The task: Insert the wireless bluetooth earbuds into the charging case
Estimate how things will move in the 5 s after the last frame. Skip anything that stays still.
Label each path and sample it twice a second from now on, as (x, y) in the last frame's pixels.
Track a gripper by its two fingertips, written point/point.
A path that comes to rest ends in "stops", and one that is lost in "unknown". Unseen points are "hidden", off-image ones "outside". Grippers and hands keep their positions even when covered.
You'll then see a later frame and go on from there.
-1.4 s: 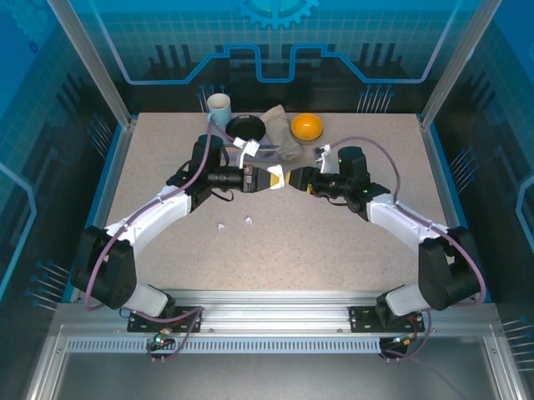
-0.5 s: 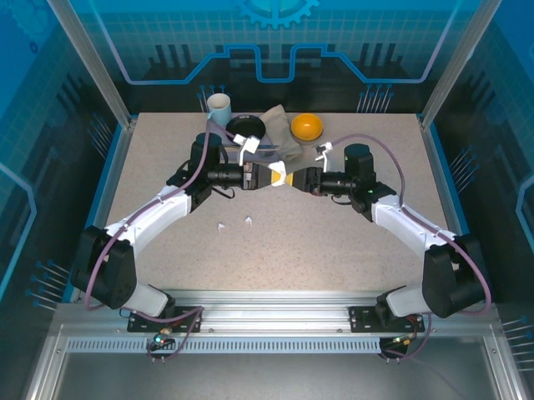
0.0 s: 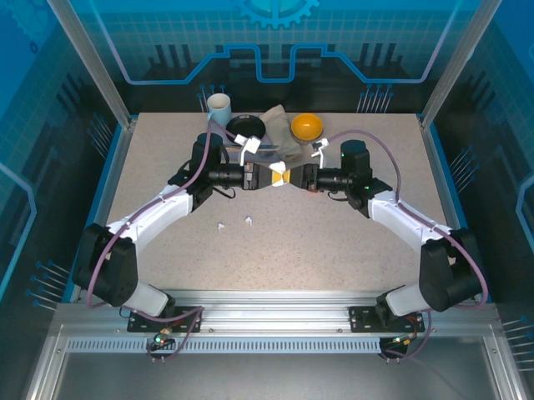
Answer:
white charging case: (278, 173) (279, 176) (280, 178) (281, 182) (276, 191) (272, 194) (268, 191) (260, 187) (249, 182) (223, 178) (198, 174)
robot's left gripper: (278, 176)/(280, 177) (277, 176)/(280, 176) (270, 166)/(278, 169) (263, 183)/(272, 185) (265, 195)/(272, 195) (267, 200)/(272, 199) (269, 201)/(272, 200) (270, 202)/(272, 201) (247, 187)/(250, 189) (208, 179)/(213, 180) (189, 178)/(194, 178)
robot's right gripper: (284, 176)/(287, 177) (283, 177)/(283, 177) (288, 168)/(288, 168) (291, 183)/(291, 183) (282, 193)/(282, 193) (278, 193)/(278, 193) (278, 193)/(278, 193) (279, 193)/(280, 192) (287, 178)/(297, 174) (251, 211)/(268, 211) (222, 211)/(239, 213)

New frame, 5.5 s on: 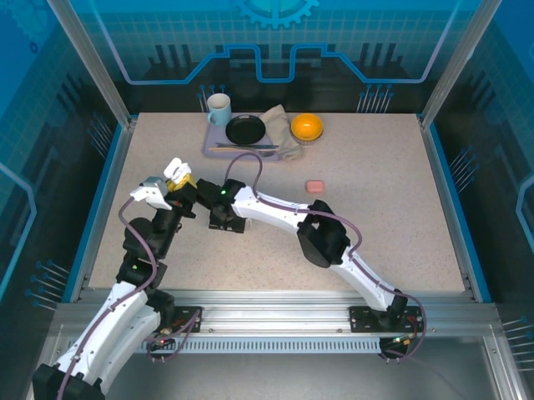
white charging case: (177, 171) (174, 171) (173, 171) (173, 172) (176, 172) (198, 172) (236, 173) (261, 167) (267, 153) (268, 147) (269, 146)
white earbud: (220, 227) (220, 227) (220, 227) (220, 227) hidden hidden hidden hidden (267, 148) stops
robot's left gripper: (183, 175)/(188, 175) (180, 174)/(186, 175) (179, 175)/(184, 175) (179, 175)/(184, 175) (180, 176)/(186, 176) (203, 177)/(208, 178) (247, 186)/(251, 190) (266, 168)/(270, 173) (271, 156)/(275, 161) (272, 151)/(277, 156) (273, 151)/(277, 155)
robot's right gripper: (221, 225)/(236, 228) (217, 225)/(231, 227) (218, 225)/(229, 227) (221, 225)/(229, 227) (231, 226)/(237, 226) (260, 209)/(266, 210) (302, 157)/(308, 159) (291, 139)/(296, 140) (272, 143)/(277, 142) (268, 142)/(272, 141) (268, 144)/(272, 143)

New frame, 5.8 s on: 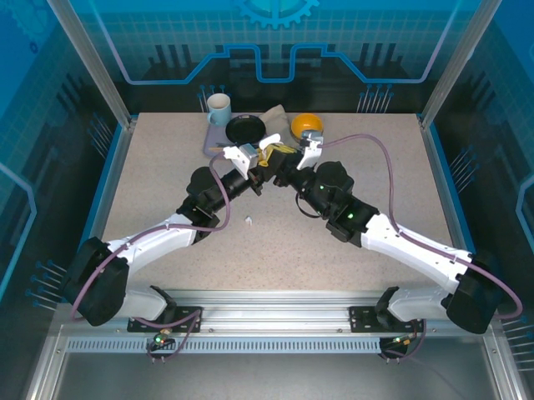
white charging case: (270, 144) (271, 143) (270, 142) (249, 142) (216, 143) (212, 146) (212, 146) (212, 146) (212, 146) (218, 148) (238, 152)
white earbud: (267, 148) (266, 148) (266, 148) (246, 148) (214, 148) (209, 152) (209, 152) (209, 152) (210, 152) (215, 154) (234, 158)
robot's left gripper: (273, 151)/(278, 155) (274, 149)/(278, 153) (273, 148)/(278, 152) (258, 149)/(263, 153) (220, 147)/(226, 150) (215, 151)/(221, 153) (215, 151)/(220, 153) (215, 151)/(221, 154) (216, 151)/(221, 154) (219, 154)/(224, 156) (237, 155)/(241, 158)
robot's right gripper: (271, 148)/(274, 148) (269, 152)/(275, 150) (290, 144)/(307, 144) (302, 159)/(320, 164) (247, 213)/(264, 207) (243, 224)/(255, 215) (242, 224)/(253, 216) (244, 222)/(252, 216) (250, 221)/(256, 217) (262, 202)/(268, 200) (288, 151)/(296, 149)

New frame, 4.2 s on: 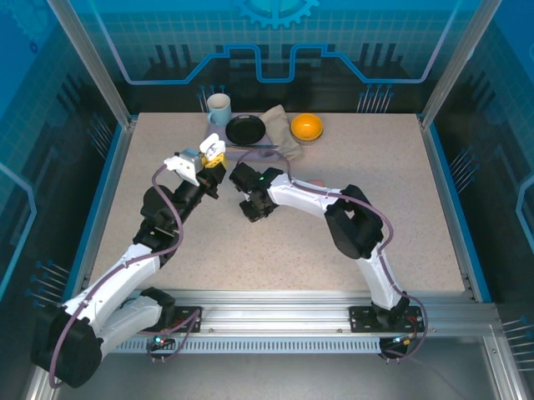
white charging case: (213, 147) (221, 149) (249, 154) (267, 153) (274, 151) (276, 150) stops
white earbud: (210, 152) (219, 155) (245, 159) (263, 158) (269, 155) (271, 155) stops
robot's left gripper: (216, 152)/(221, 154) (224, 154)/(229, 157) (251, 160)/(255, 163) (273, 158)/(276, 162) (277, 158)/(280, 162) (280, 157)/(283, 162) stops
robot's right gripper: (254, 215)/(259, 212) (271, 184)/(278, 182) (297, 138)/(305, 135) (288, 136)/(295, 132) (287, 143)/(292, 138) (285, 143)/(290, 138) (285, 143)/(291, 138) (284, 146)/(290, 140) (281, 148)/(290, 140) (281, 144)/(296, 132) (311, 112)/(330, 108)

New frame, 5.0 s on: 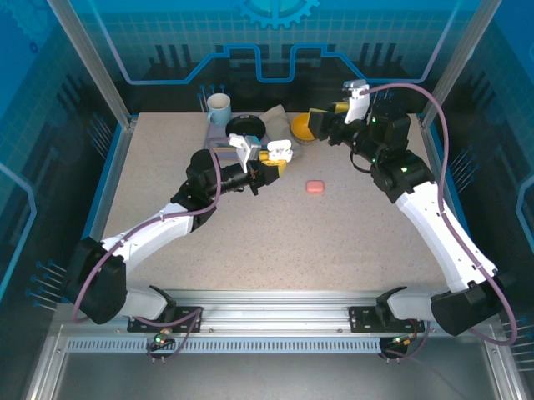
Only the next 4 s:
white charging case: (279, 151) (286, 156) (290, 160) (291, 158) (289, 186) (286, 194) stops
robot's left gripper: (282, 158)/(285, 162) (288, 165)/(290, 169) (292, 166)/(294, 170) (291, 160)/(294, 163) (291, 190)/(295, 189) (279, 200)/(300, 190) (216, 172)/(244, 167) (179, 194)/(208, 197) (176, 190)/(203, 191)
robot's right gripper: (311, 112)/(329, 108) (302, 117)/(317, 116) (282, 141)/(292, 139) (306, 152)/(319, 151) (339, 192)/(353, 196) (347, 189)/(371, 201) (370, 178)/(400, 188) (355, 197)/(385, 197) (345, 188)/(373, 184)

